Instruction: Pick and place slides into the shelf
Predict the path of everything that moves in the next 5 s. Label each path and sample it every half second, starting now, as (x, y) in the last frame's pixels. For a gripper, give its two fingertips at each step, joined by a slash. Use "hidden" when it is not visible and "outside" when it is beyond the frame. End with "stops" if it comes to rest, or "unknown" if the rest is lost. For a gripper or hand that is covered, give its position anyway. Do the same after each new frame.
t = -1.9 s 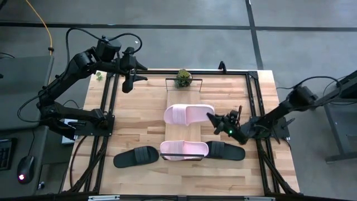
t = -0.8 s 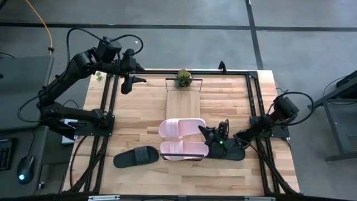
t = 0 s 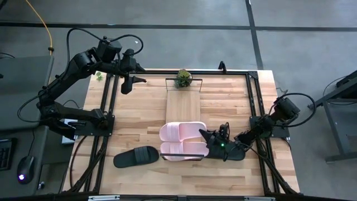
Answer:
robot's left gripper: (146, 72)/(146, 80) (146, 72)/(146, 80) (146, 73)/(146, 80) (146, 73)/(145, 81) (146, 73)/(145, 81) (145, 74)/(145, 81) (145, 74)/(145, 81) (145, 74)/(145, 82) (145, 75)/(144, 82) (145, 75)/(144, 82) (148, 82)/(148, 89)
robot's right gripper: (199, 130)/(200, 130) (198, 133)/(199, 132) (196, 139)/(199, 136) (202, 135)/(205, 133) (197, 140)/(200, 137) (197, 139)/(202, 135) (196, 140)/(203, 134) (197, 137)/(204, 132) (198, 138)/(205, 133) (201, 132)/(207, 126) (202, 122)/(209, 114)

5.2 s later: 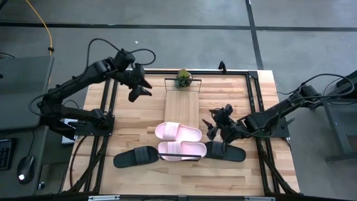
robot's left gripper: (151, 88)/(151, 94) (156, 110)/(153, 116) (149, 121)/(147, 129) (141, 136)/(139, 143) (142, 143)/(140, 151) (139, 152)/(137, 157) (133, 158)/(132, 163) (130, 160)/(130, 165) (132, 158)/(136, 165) (135, 159)/(140, 167) (135, 159)/(140, 165)
robot's right gripper: (202, 119)/(208, 111) (196, 114)/(203, 104) (193, 120)/(198, 109) (193, 123)/(197, 112) (193, 126)/(196, 115) (193, 127)/(197, 116) (193, 127)/(197, 116) (193, 127)/(197, 117) (193, 128)/(196, 118) (193, 130)/(196, 120) (193, 132)/(195, 122)

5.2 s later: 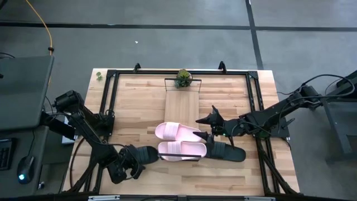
black slide sandal: (136, 157) (137, 156) (138, 156) (138, 156) (137, 158) (134, 155) (131, 144) (131, 129) (141, 119) (152, 111) (163, 102)
robot's left gripper: (139, 162)/(144, 168) (142, 158)/(147, 164) (143, 159)/(145, 162) (144, 160)/(144, 161) (142, 163)/(142, 164) (138, 162)/(138, 162) (134, 151)/(134, 152) (133, 139)/(133, 139) (149, 127)/(149, 127) (162, 118)/(162, 118) (166, 107)/(166, 107)
robot's right gripper: (193, 132)/(195, 122) (193, 135)/(195, 124) (193, 137)/(194, 126) (193, 137)/(194, 127) (193, 137)/(195, 126) (193, 136)/(195, 126) (193, 136)/(195, 126) (193, 136)/(195, 126) (193, 135)/(195, 125) (193, 121)/(196, 111) (193, 114)/(197, 104)

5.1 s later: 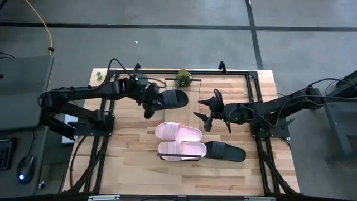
black slide sandal: (166, 100) (171, 95) (176, 93) (178, 94) (180, 95) (180, 93) (180, 92) (181, 90) (181, 92) (182, 94) (182, 95)
robot's left gripper: (167, 106)/(167, 106) (171, 99)/(171, 99) (176, 97)/(176, 97) (177, 97)/(177, 97) (179, 99)/(179, 99) (181, 99)/(181, 99) (186, 97)/(186, 97) (182, 95)/(182, 95) (182, 94)/(183, 96) (182, 92)/(183, 97) (181, 98)/(182, 102)

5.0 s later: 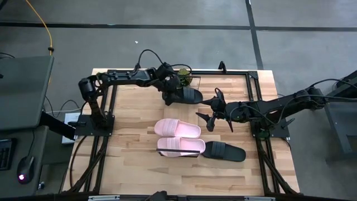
robot's left gripper: (181, 98)/(182, 102) (183, 107)/(182, 111) (179, 116)/(178, 122) (168, 118)/(167, 124) (151, 110)/(150, 115) (146, 112)/(145, 117) stops
robot's right gripper: (195, 113)/(199, 102) (196, 113)/(200, 103) (196, 114)/(200, 103) (196, 114)/(200, 103) (196, 114)/(200, 104) (196, 120)/(199, 110) (198, 129)/(200, 118) (202, 139)/(203, 127) (205, 150)/(205, 138) (212, 154)/(211, 142) (219, 155)/(217, 144)

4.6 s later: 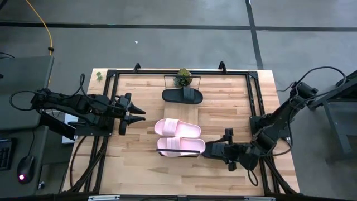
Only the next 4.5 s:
black slide sandal: (224, 151) (224, 151) (224, 151) (224, 151) (224, 151) (223, 151) (223, 151) (223, 150) (223, 147) (228, 143)
robot's right gripper: (213, 155)/(212, 143) (221, 155)/(219, 144) (223, 156)/(221, 145) (223, 155)/(221, 145) (220, 152)/(219, 143) (218, 150)/(218, 141) (219, 148)/(219, 145) (220, 145)/(220, 145) (224, 141)/(224, 141) (229, 134)/(229, 134)

